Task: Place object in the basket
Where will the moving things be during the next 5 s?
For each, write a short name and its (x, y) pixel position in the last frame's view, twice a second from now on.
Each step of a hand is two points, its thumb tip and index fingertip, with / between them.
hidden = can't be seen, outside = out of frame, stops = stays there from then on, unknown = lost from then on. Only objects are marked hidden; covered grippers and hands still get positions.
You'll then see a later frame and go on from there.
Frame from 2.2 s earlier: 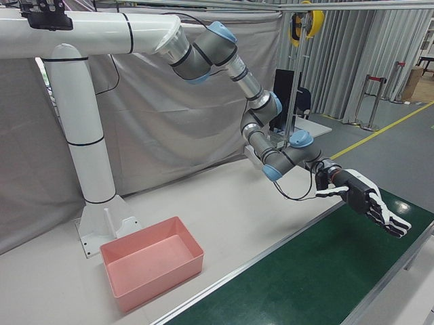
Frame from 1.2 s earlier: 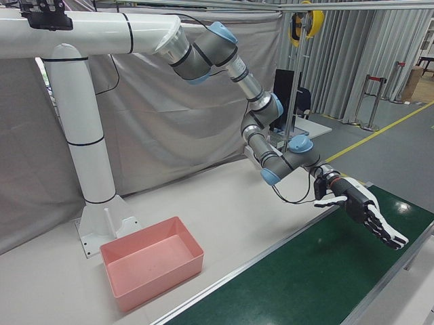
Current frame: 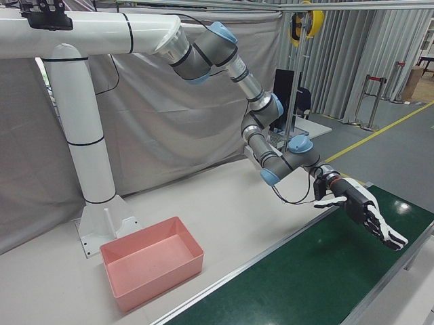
tea bottle with yellow cap: hidden hidden hidden hidden hidden hidden hidden hidden hidden (220, 323) (229, 319)
five-fingered robot hand: (314, 204)/(387, 240) (312, 214)/(388, 254) (310, 223)/(388, 268) (308, 223)/(388, 270) (302, 225)/(380, 274) (292, 230)/(364, 284) (282, 236)/(350, 295) (273, 243)/(340, 306) (272, 245)/(342, 312) (273, 246)/(349, 315) (273, 246)/(350, 316)

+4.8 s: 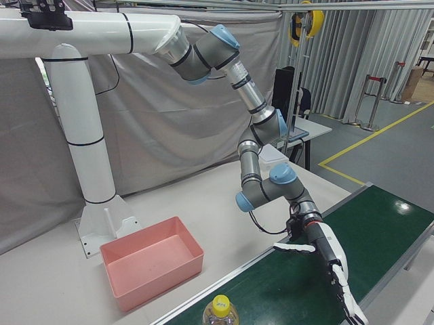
tea bottle with yellow cap: (220, 323) (238, 315) (255, 306) (269, 296) (282, 288) (281, 282) (266, 274) (221, 262) (175, 249) (151, 237) (140, 229)
five-fingered robot hand: (274, 246)/(352, 316) (273, 247)/(348, 317) (267, 251)/(337, 321) (259, 256)/(322, 324) (254, 257)/(311, 324) (253, 268)/(288, 307) (245, 274)/(255, 286) (212, 255)/(208, 273) (178, 235)/(160, 259) (155, 222)/(134, 246) (140, 212)/(119, 238)

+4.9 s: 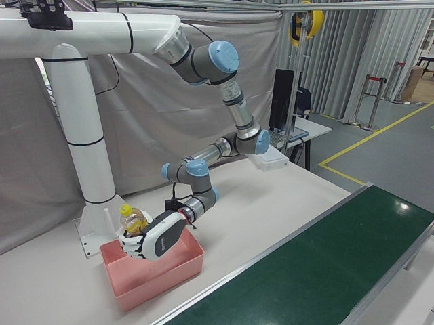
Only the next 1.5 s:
tea bottle with yellow cap: (138, 228) (149, 232) (159, 236) (165, 238)
five-fingered robot hand: (140, 214)/(119, 237) (141, 206)/(120, 240) (141, 199)/(120, 242) (141, 195)/(120, 244)

